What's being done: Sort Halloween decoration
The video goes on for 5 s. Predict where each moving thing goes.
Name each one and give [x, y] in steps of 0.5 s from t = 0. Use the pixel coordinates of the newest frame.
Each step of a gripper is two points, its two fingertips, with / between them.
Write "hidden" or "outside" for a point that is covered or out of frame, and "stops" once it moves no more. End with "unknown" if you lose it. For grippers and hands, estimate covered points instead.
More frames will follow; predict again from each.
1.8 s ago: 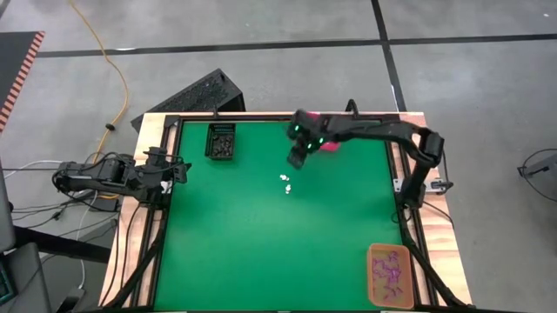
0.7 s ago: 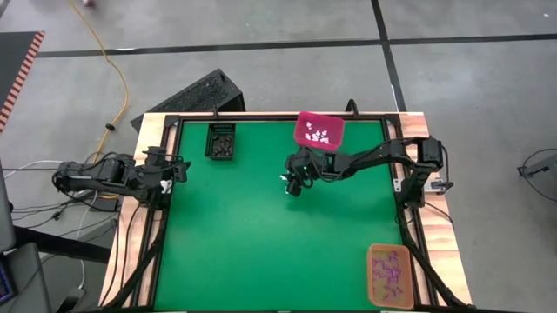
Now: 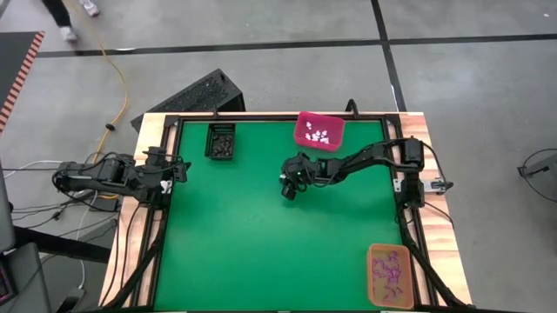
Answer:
small white ghost decoration: [284, 177] hidden hidden hidden hidden [317, 135] [317, 135] [317, 135] hidden hidden hidden
robot's right gripper: [280, 179]/[283, 172] [281, 177]/[282, 175] [283, 146]/[283, 146] [311, 123]/[312, 122] [297, 138]/[304, 133] [282, 180]/[287, 173] [285, 192]/[291, 187] [286, 191]/[288, 190] [282, 183]/[283, 182] [311, 133]/[313, 132] [314, 132]/[324, 129]

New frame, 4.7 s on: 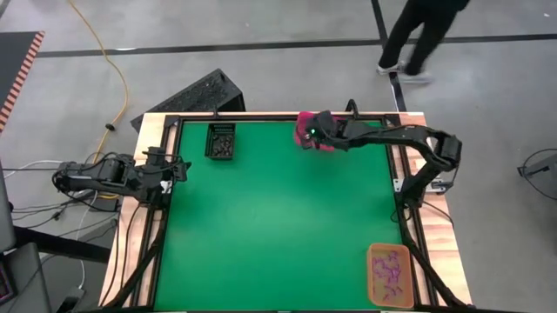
robot's left gripper: [184, 163]/[191, 164] [187, 163]/[193, 164] [198, 157]/[200, 161] [174, 137]/[175, 144] [171, 140]/[171, 146] [200, 161]/[201, 168] [212, 176]/[213, 184] [214, 183]/[214, 192] stops
robot's right gripper: [316, 132]/[319, 131] [310, 133]/[320, 129] [324, 146]/[328, 135] [354, 162]/[356, 149] [370, 169]/[367, 156] [364, 175]/[362, 163] [356, 182]/[355, 171] [353, 186]/[353, 174] [351, 189]/[351, 177] stops

